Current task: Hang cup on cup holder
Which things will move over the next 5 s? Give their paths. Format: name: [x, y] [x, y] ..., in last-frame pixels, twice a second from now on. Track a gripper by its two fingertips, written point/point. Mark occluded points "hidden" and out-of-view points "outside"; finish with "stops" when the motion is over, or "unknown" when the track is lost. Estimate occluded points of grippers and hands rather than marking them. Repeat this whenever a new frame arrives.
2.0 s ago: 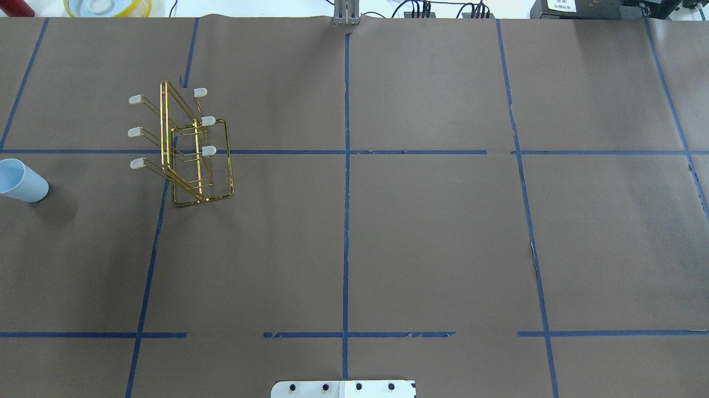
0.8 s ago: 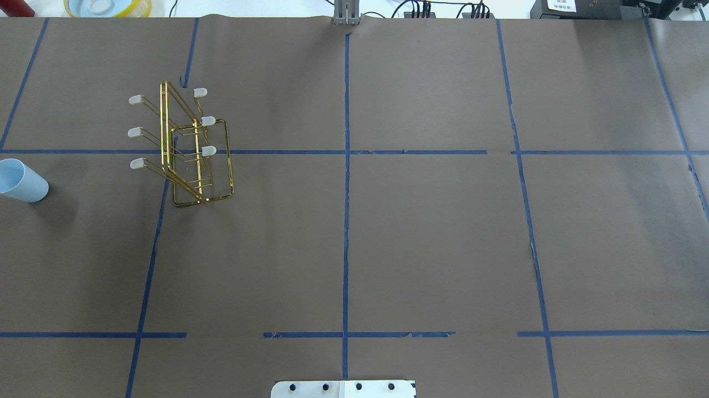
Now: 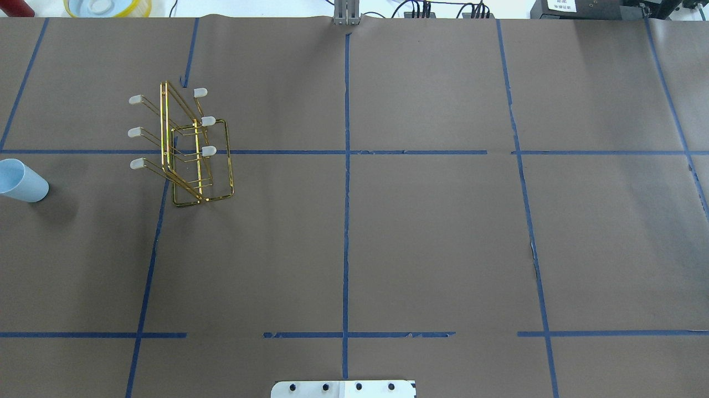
robot's left gripper: outside outside outside outside outside outside outside/[4, 185] outside/[29, 188] outside/[43, 190] [8, 194]/[52, 191] [0, 189]/[44, 185]

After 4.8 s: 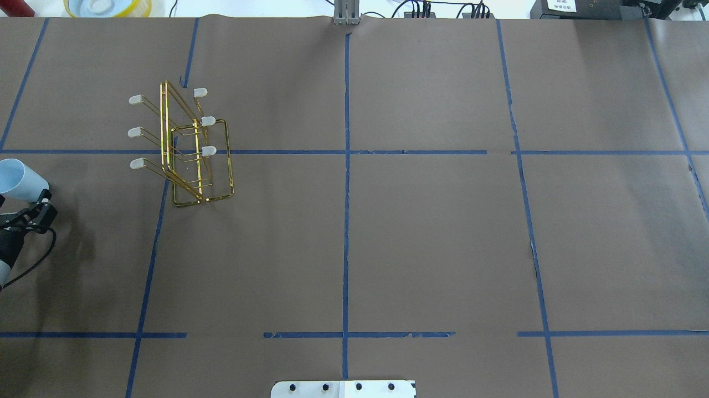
light blue cup: [21, 180] [21, 180] [21, 180] [21, 180] [20, 178] [20, 173] [24, 159] [27, 141] [33, 132] [27, 131] [17, 123]
robot's left gripper: [5, 192]/[49, 189] outside/[41, 183] [1, 187]/[44, 182] [1, 182]/[43, 176] [10, 177]/[50, 171] [16, 173]/[47, 168] [24, 158]/[55, 156] [27, 133]/[61, 140] [24, 120]/[60, 136] [10, 113]/[44, 134] outside/[28, 122]

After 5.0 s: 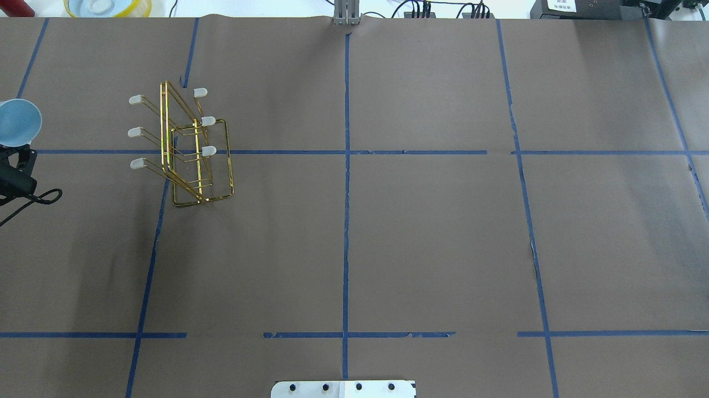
light blue cup: [17, 123] [7, 120] [8, 126] [18, 133] [55, 139] [83, 157] [103, 168] [102, 165] [96, 160] [100, 156] [103, 152]
robot's left gripper: outside/[26, 121] outside/[13, 116] outside/[7, 113] outside/[9, 121] [60, 111]/[50, 125] [99, 142]/[73, 149] [117, 149]/[89, 155] [117, 145]/[89, 152] [109, 140]/[81, 148] [114, 136]/[86, 144] [114, 130]/[85, 139]

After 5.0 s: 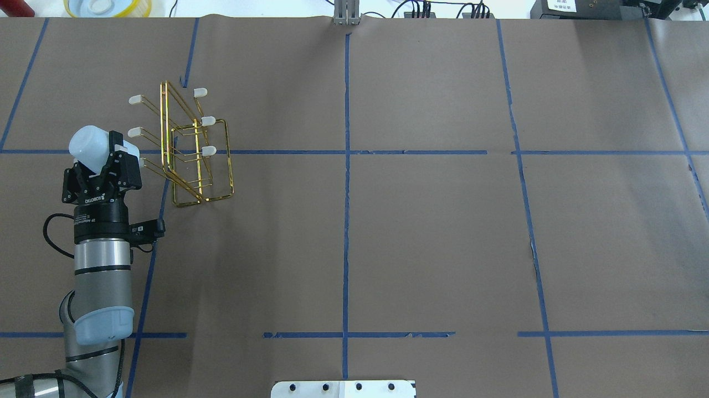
light blue cup: [103, 151] [112, 153] [117, 156] [123, 158] [138, 167] [150, 173] stops
robot's left gripper: [115, 130]/[86, 139] [124, 132]/[96, 140] [133, 134]/[104, 141] [134, 136]/[106, 144] [135, 139]/[107, 147] [141, 140]/[103, 152] [135, 127]/[102, 140] [113, 109]/[99, 126] [87, 103]/[96, 122] [69, 103]/[103, 123] [58, 110]/[115, 128]

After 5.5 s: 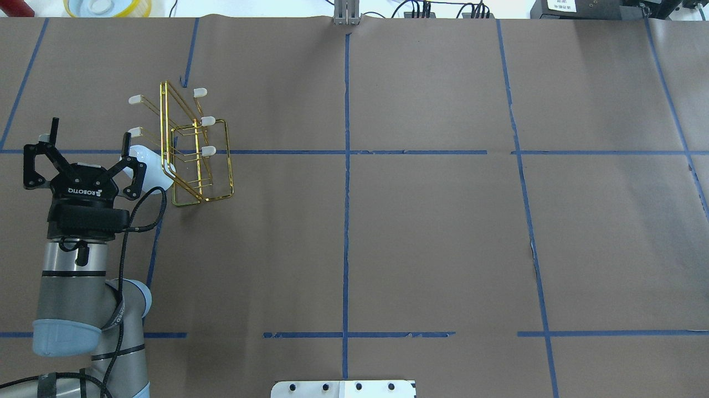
robot's left gripper: [58, 117]/[124, 130] [76, 135]/[140, 146] [92, 154]/[156, 167] [97, 160]/[164, 177] [118, 171]/[183, 193] [113, 166]/[177, 191] [120, 132]/[172, 174] [117, 146]/[147, 191] [59, 118]/[91, 152] outside/[19, 130] outside

